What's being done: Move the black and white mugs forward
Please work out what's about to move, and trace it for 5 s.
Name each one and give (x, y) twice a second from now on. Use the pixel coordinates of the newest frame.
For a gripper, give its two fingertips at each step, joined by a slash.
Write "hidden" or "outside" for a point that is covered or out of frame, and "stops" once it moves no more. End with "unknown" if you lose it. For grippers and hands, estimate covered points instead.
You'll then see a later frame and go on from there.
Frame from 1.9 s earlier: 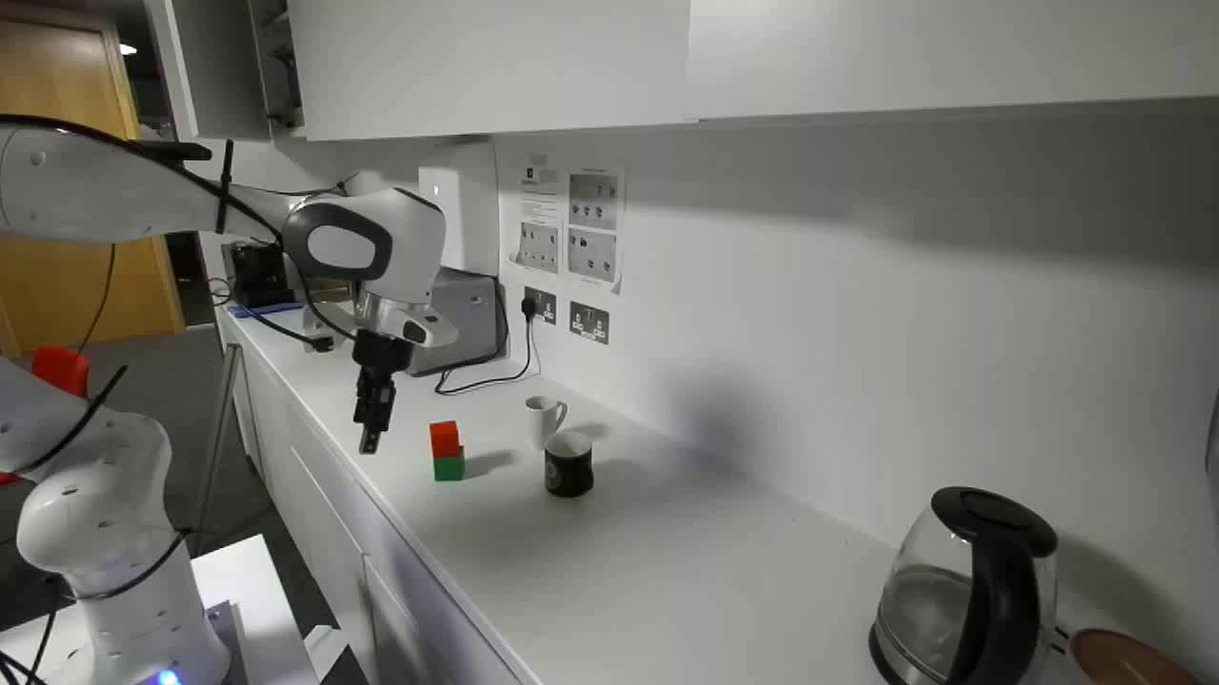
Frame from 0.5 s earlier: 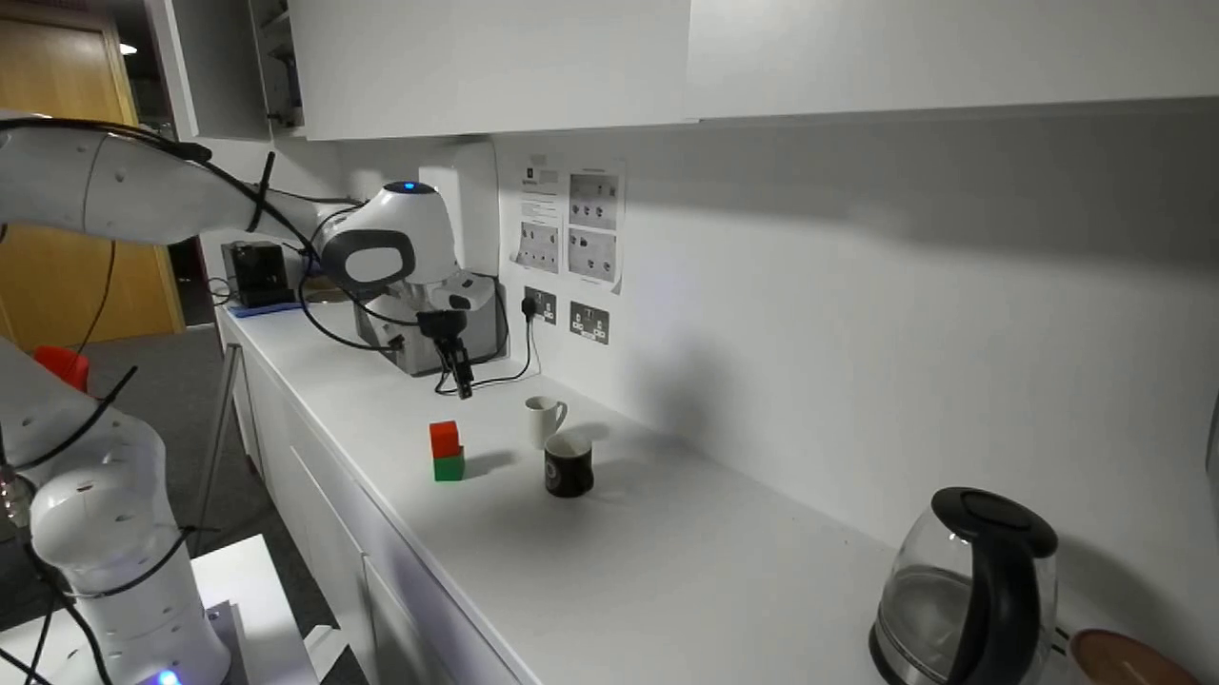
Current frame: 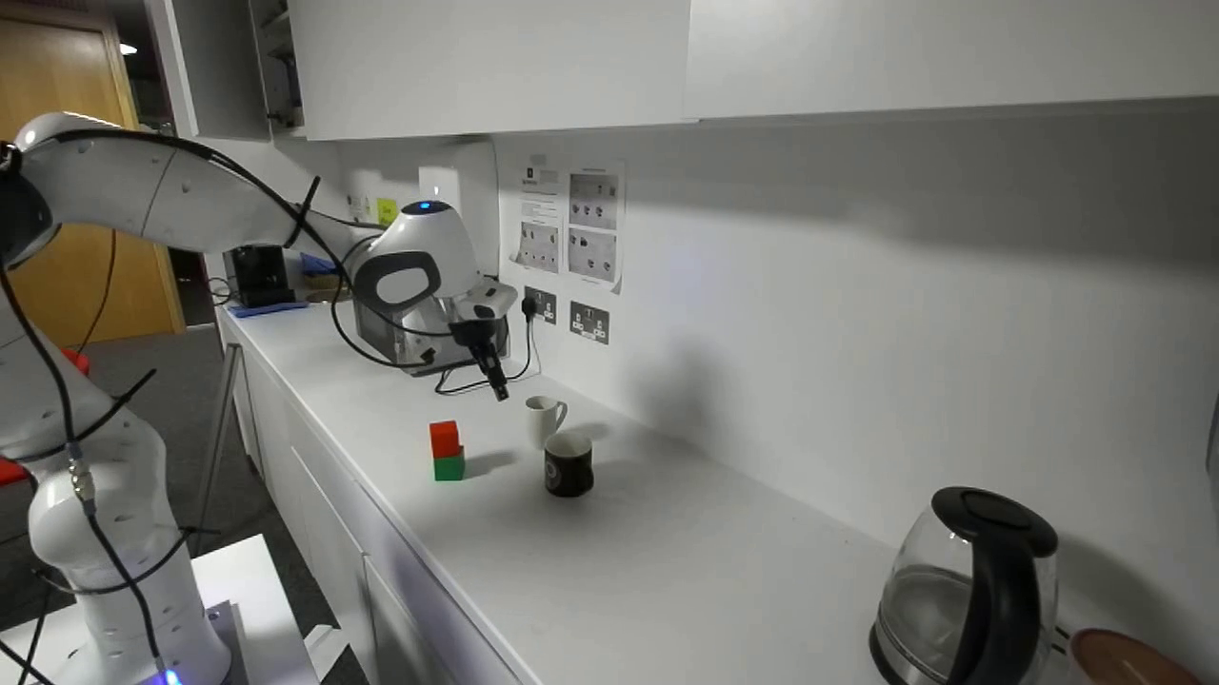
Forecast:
gripper: (504, 398)/(491, 374) (527, 418)/(511, 396) (542, 429)/(515, 412) (564, 426)/(525, 416) (583, 422)/(540, 416) (581, 430)/(539, 422) (567, 432)/(529, 418) (575, 436)/(539, 420) (580, 435)/(555, 414) (561, 432)/(547, 408) (557, 440)/(548, 416)

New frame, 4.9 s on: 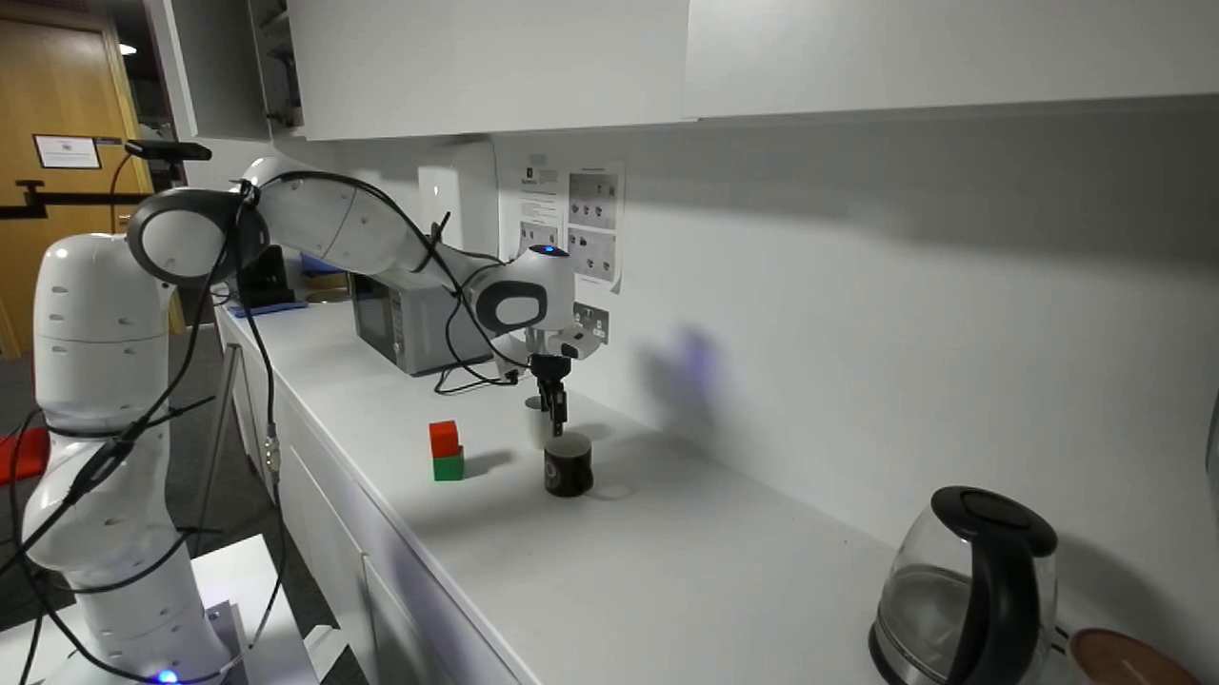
black mug: (568, 464) (568, 464) (568, 464) (568, 466) (567, 472) (552, 479) (528, 481) (506, 479) (483, 493) (473, 502) (469, 505)
gripper: (557, 436)/(548, 412) (553, 447)/(545, 424) (559, 459)/(551, 436) (563, 465)/(558, 449) (563, 463)/(562, 461) (551, 475)/(550, 472) (529, 472)/(528, 469) (508, 468)/(508, 466) (485, 481)/(485, 478) (475, 491)/(475, 488) (470, 496)/(470, 493)

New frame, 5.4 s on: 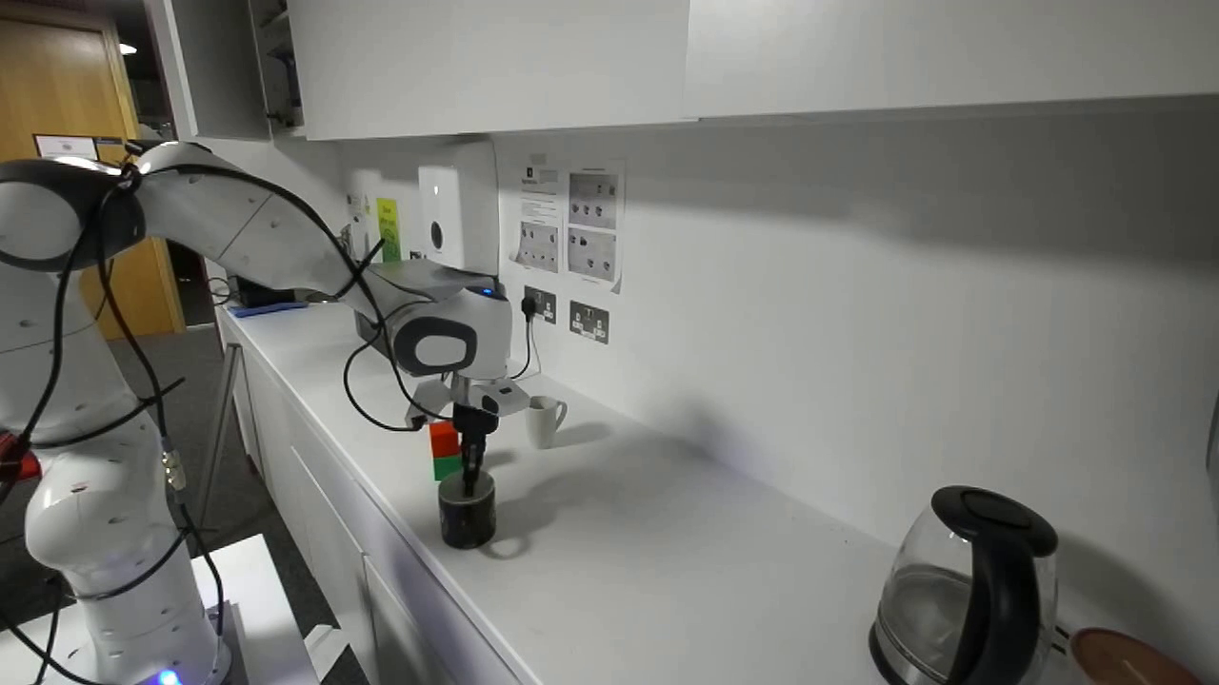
gripper: (470, 497)/(470, 492) (471, 496)/(472, 475) (476, 476)/(478, 449) (486, 444)/(484, 419) (500, 404)/(493, 384) (516, 384)/(507, 364) (532, 388)/(521, 369) (546, 401)/(536, 382) (560, 414)/(549, 394) (562, 428)/(552, 409) (560, 440)/(551, 422)

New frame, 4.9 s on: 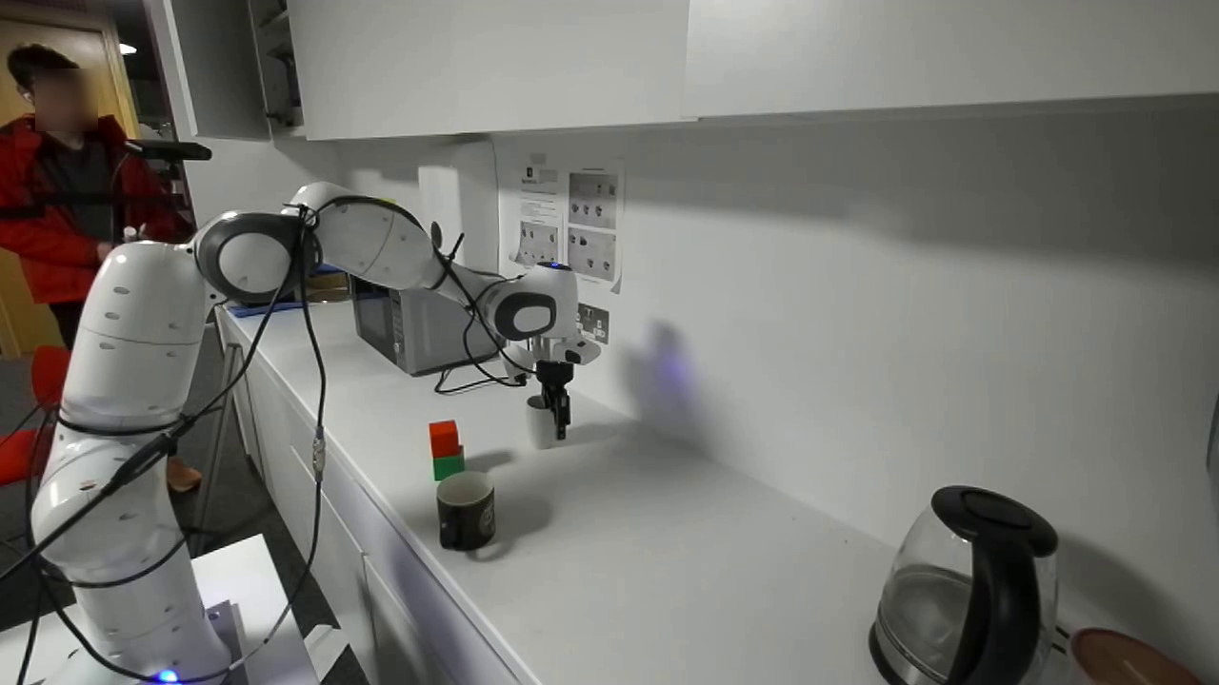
white mug: (545, 422) (553, 423) (556, 428) (557, 434) (558, 440) (549, 442) (540, 445) (535, 444) (531, 444) (521, 439) (510, 442)
gripper: (561, 440)/(551, 420) (557, 441)/(553, 432) (558, 435)/(557, 433) (564, 437)/(563, 435) (559, 438)/(558, 436) (549, 442)/(548, 439) (542, 439)/(540, 435) (538, 437)/(537, 434) (535, 436)/(534, 433) (523, 432)/(522, 429) (512, 436)/(511, 432)

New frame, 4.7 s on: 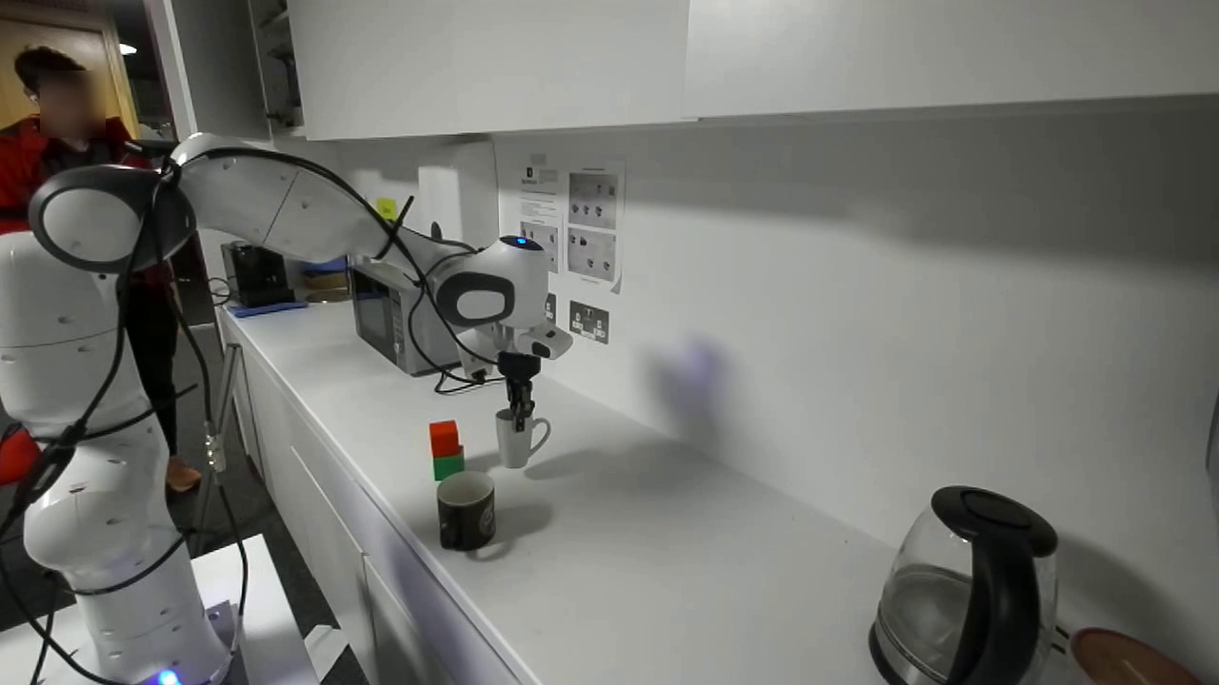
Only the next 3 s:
white mug: (518, 438) (506, 445) (501, 450) (497, 455) (493, 460) stops
gripper: (520, 432)/(518, 428) (508, 439)/(507, 435) (501, 448)/(500, 444) (499, 453)/(497, 449) (496, 457)/(495, 453) (496, 457)/(495, 452) (499, 459)/(493, 437)

